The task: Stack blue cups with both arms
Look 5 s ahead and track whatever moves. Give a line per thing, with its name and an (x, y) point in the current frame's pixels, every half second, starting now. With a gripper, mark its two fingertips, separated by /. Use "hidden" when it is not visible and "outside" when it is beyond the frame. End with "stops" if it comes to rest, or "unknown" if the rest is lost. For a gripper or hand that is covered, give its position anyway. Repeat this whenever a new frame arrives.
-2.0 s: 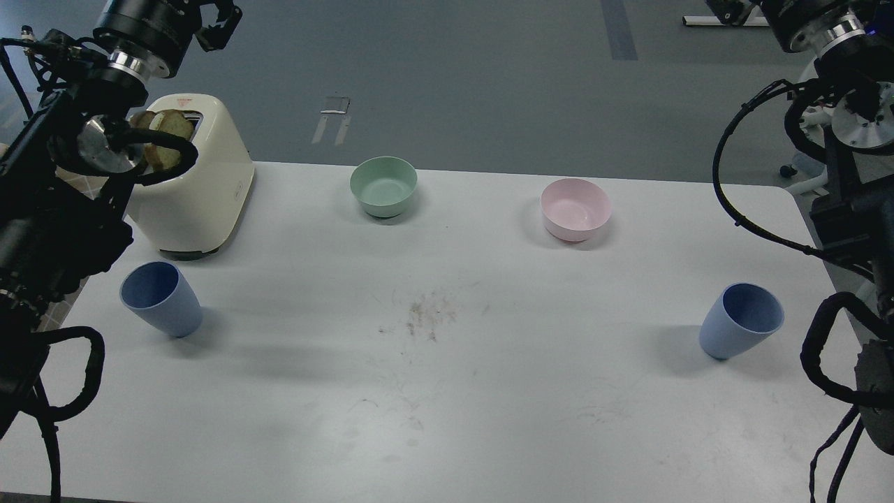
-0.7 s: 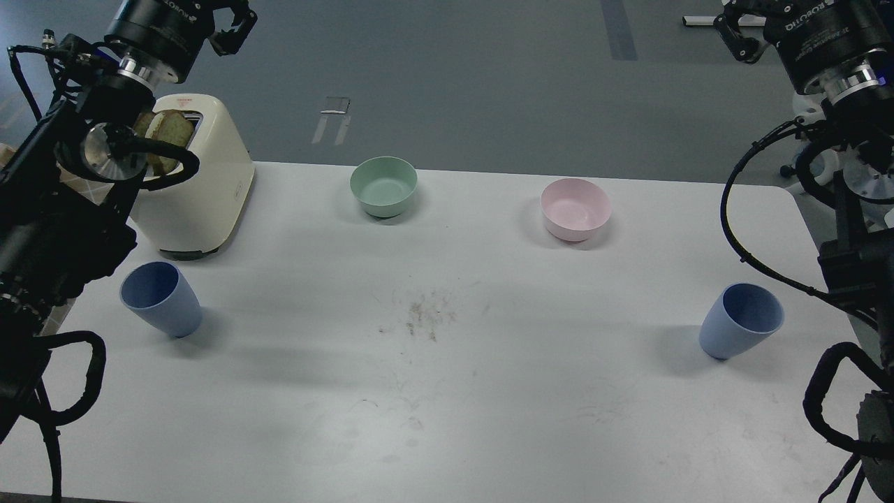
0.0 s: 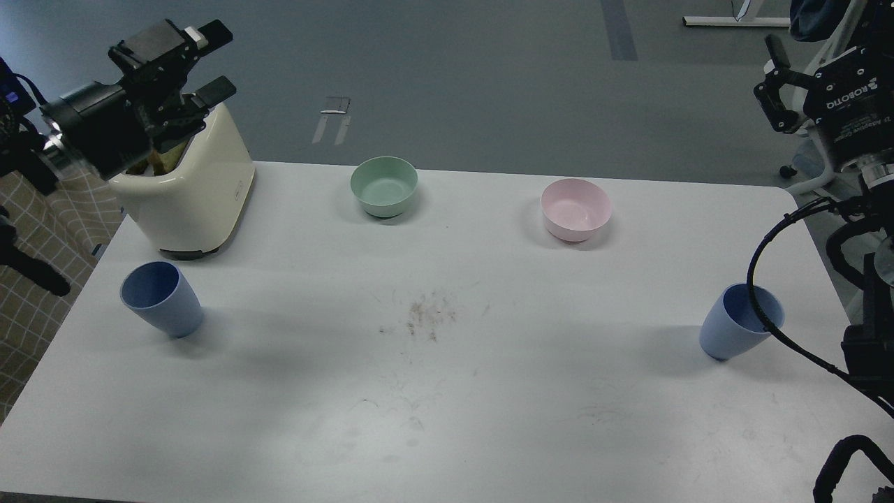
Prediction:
blue cup: (162, 299) (162, 299) (162, 299) (162, 299) (201, 267) (288, 235) (419, 247) (452, 265) (450, 282) stops
robot's left gripper: (231, 42)/(232, 88) (210, 198)/(167, 185) (170, 273)/(134, 260) (155, 278)/(138, 274) (165, 276)/(165, 276) (299, 185)/(299, 185) (442, 207)/(442, 207) (448, 243)/(448, 243) (443, 264)/(443, 264) (454, 265)/(438, 244) (464, 250)/(436, 219)
robot's right gripper: outside/(783, 30) outside/(786, 48) outside/(798, 49) outside/(804, 61) outside/(803, 71) outside/(820, 74) outside/(833, 82) outside/(843, 112) outside/(837, 124) stops

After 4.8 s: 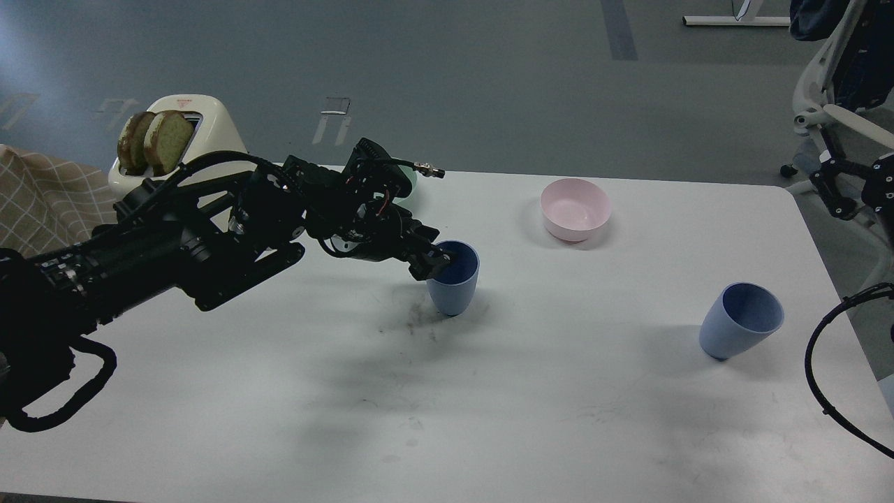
blue cup: (740, 320) (740, 320) (740, 320) (740, 320) (740, 320) (740, 320) (740, 320) (738, 290) (657, 166) (529, 139) (461, 229)
robot's left gripper: (458, 264)/(437, 238) (473, 104)/(436, 109) outside outside outside outside outside outside outside outside outside
robot's right gripper: outside/(837, 122) outside/(871, 107) outside (793, 126)/(842, 144) (752, 257)/(808, 262) (759, 294)/(798, 296) (753, 300)/(771, 301) (757, 296)/(757, 296) (766, 80)/(766, 80) (504, 138)/(504, 138) (485, 211)/(485, 211)

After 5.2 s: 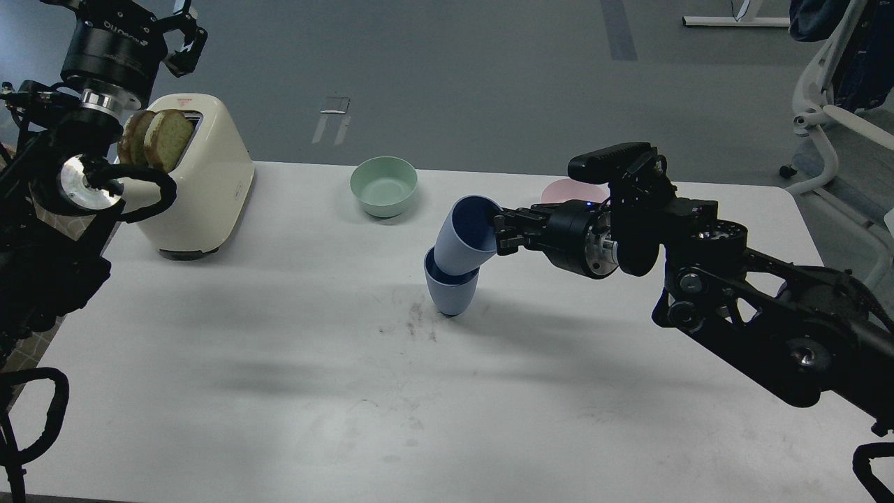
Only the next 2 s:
blue cup: (467, 235) (465, 249) (454, 263) stops
robot's right gripper: (490, 219)/(490, 219) (482, 225)/(495, 221) (461, 227)/(513, 213) outside outside

